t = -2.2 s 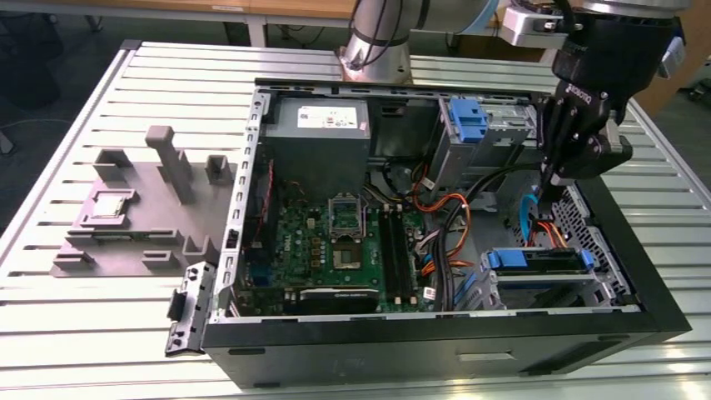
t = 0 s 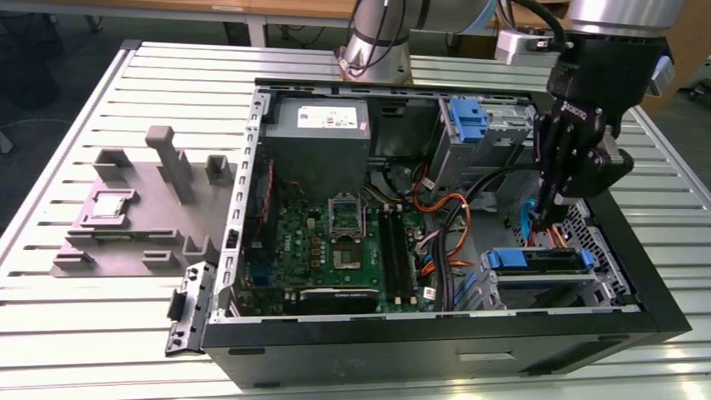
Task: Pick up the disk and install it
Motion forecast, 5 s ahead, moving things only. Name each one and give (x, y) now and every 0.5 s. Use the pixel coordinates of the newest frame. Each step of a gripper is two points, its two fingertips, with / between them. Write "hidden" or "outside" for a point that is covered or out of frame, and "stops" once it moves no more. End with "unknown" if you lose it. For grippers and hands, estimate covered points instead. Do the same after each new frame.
gripper: (543, 211)/(551, 222) (545, 217)/(548, 220) (547, 223)/(550, 226) (548, 228)/(551, 232) (544, 225)/(546, 229) (543, 226)/(546, 230) (546, 233)/(548, 237) (546, 236)/(548, 240) (546, 241)/(549, 245) stops

